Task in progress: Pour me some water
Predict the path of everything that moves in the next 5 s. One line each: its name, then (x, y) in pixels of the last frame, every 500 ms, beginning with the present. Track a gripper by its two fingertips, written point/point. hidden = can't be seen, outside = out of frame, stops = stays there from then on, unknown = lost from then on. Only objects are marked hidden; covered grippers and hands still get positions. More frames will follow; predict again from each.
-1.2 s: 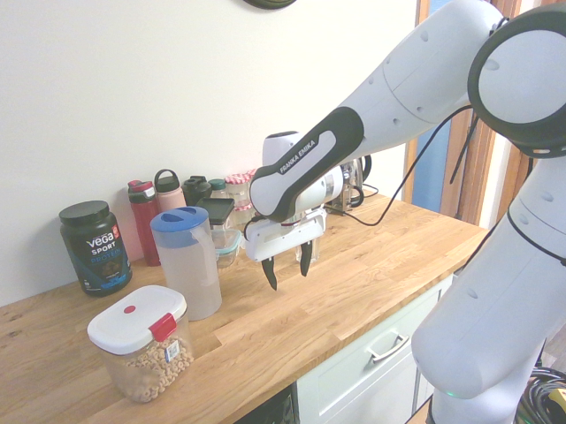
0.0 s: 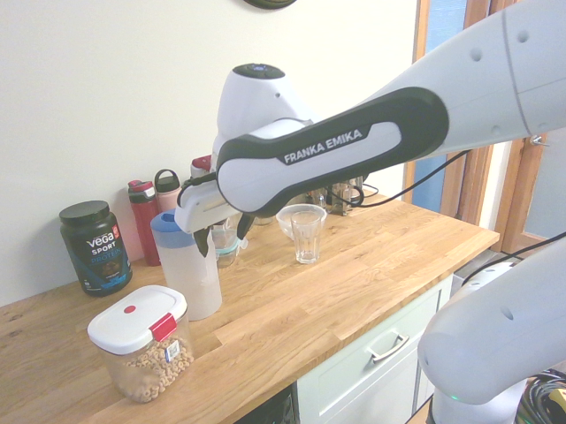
translucent pitcher with blue lid: (188, 262) (188, 262) (188, 262) (188, 262) (194, 261) (252, 247) (293, 234) (330, 222) (367, 210) (362, 203) (358, 202)
robot gripper: (204, 257)/(241, 239) (196, 264)/(227, 249) (197, 260)/(218, 249) (199, 259)/(214, 249) (209, 254)/(214, 251) (271, 228)/(277, 224) (313, 212)/(316, 208) (349, 199)/(349, 195) (386, 185)/(382, 183) (373, 179)/(369, 176) (366, 180)/(363, 177)

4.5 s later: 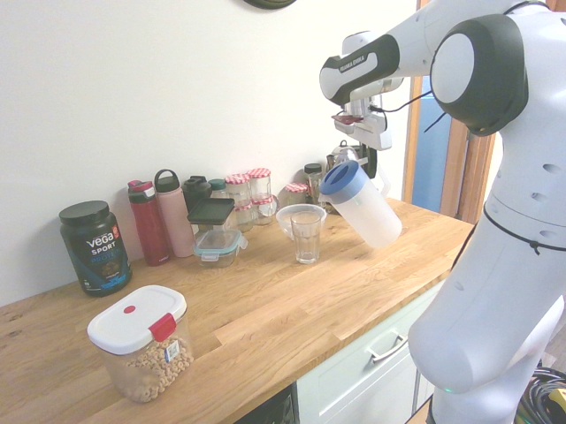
translucent pitcher with blue lid: (362, 203) (358, 202) (351, 200) (344, 197) (336, 181) (339, 169) (314, 171) (253, 215) (224, 233) (210, 247) (198, 261)
robot gripper: (372, 178)/(369, 176) (366, 180)/(362, 177) (356, 178)/(353, 175) (347, 175)/(344, 172) (345, 156)/(341, 154) (360, 146)/(357, 143) (344, 149)/(344, 146) (278, 204)/(282, 200) (243, 231)/(249, 227) (227, 244)/(232, 240) (212, 256)/(218, 252)

